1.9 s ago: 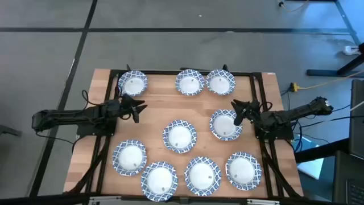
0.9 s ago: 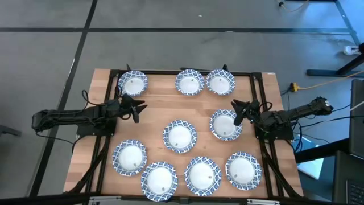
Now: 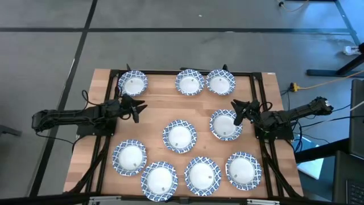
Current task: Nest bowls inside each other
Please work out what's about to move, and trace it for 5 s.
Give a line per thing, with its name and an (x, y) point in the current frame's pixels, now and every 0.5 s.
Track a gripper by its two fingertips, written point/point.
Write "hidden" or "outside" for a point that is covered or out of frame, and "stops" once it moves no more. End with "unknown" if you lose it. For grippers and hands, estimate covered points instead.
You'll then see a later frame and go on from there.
robot's right gripper: (231, 102)/(234, 100) (231, 102)/(234, 100) (231, 103)/(233, 101) (230, 103)/(234, 99) (230, 103)/(233, 97) (225, 112)/(229, 104) (219, 130)/(222, 123) (215, 137)/(219, 129) (216, 140)/(220, 132) (217, 138)/(220, 134) (217, 137)/(217, 137)

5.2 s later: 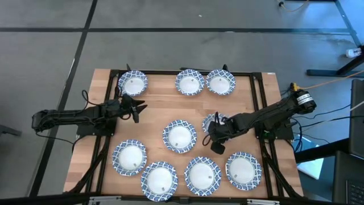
blue patterned paper bowl: (218, 127) (210, 142) (205, 165) stops
blue patterned paper bowl: (202, 176) (203, 176) (203, 174) (205, 166) stops
robot's right gripper: (215, 139)/(215, 139) (213, 158)/(213, 157) (211, 178)/(211, 178) (210, 178)/(210, 178) (211, 183)/(211, 180) (213, 184)/(213, 177) (234, 162)/(236, 155) (248, 162)/(251, 156) (251, 162)/(255, 158) (253, 159)/(257, 155) (253, 161)/(256, 159)

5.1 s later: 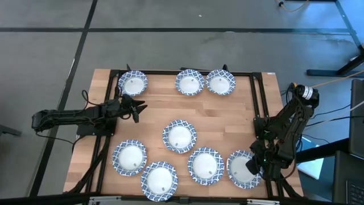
blue patterned paper bowl: (245, 169) (245, 173) (245, 177) (225, 169) (208, 164) (204, 165) stops
robot's right gripper: (254, 160)/(255, 159) (256, 163)/(256, 163) (254, 166)/(254, 165) (235, 157)/(235, 157) (218, 152)/(219, 152) (211, 155)/(212, 154) (205, 144)/(209, 141) (196, 132)/(199, 130) (194, 133)/(198, 131) (192, 134)/(195, 131) (190, 134)/(195, 129)

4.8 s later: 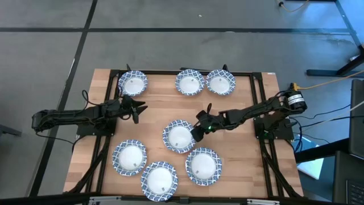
blue patterned paper bowl: (180, 136) (180, 136) (180, 136) (179, 136) (178, 137) (175, 134) (186, 147) (202, 161) (203, 166) stops
robot's right gripper: (191, 133)/(194, 130) (190, 134)/(196, 129) (191, 135)/(198, 131) (190, 137)/(196, 133) (192, 135)/(194, 134) (189, 132)/(189, 132) (198, 138)/(198, 138) (217, 158)/(217, 158) (216, 158)/(217, 157) (208, 146)/(212, 141) (213, 119)/(219, 116)

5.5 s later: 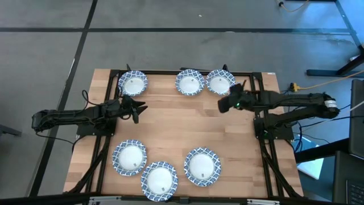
robot's right gripper: (222, 99)/(225, 97) (230, 90)/(233, 89) (230, 87)/(231, 87) (235, 82)/(237, 83) (232, 85)/(237, 87) (231, 89)/(235, 93) (229, 90)/(233, 93) (227, 88)/(230, 91) (227, 90)/(229, 91) (227, 88)/(229, 90) (228, 86)/(228, 87)

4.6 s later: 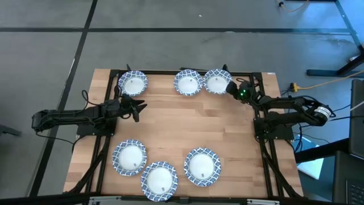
blue patterned paper bowl: (217, 81) (216, 80) (210, 87) (202, 104) (200, 117) (204, 143) (205, 155) (206, 161) (204, 164) (201, 166) (200, 167)
blue patterned paper bowl: (188, 82) (186, 83) (180, 85) (177, 88) stops
robot's right gripper: (227, 88)/(229, 90) (228, 87)/(228, 87) (223, 91)/(223, 91) (216, 104)/(216, 104) (213, 109)/(213, 109) (216, 130)/(216, 130) (216, 143)/(216, 143) (217, 149)/(217, 149) (215, 151)/(215, 151) (210, 154)/(210, 154) (209, 153)/(210, 153)

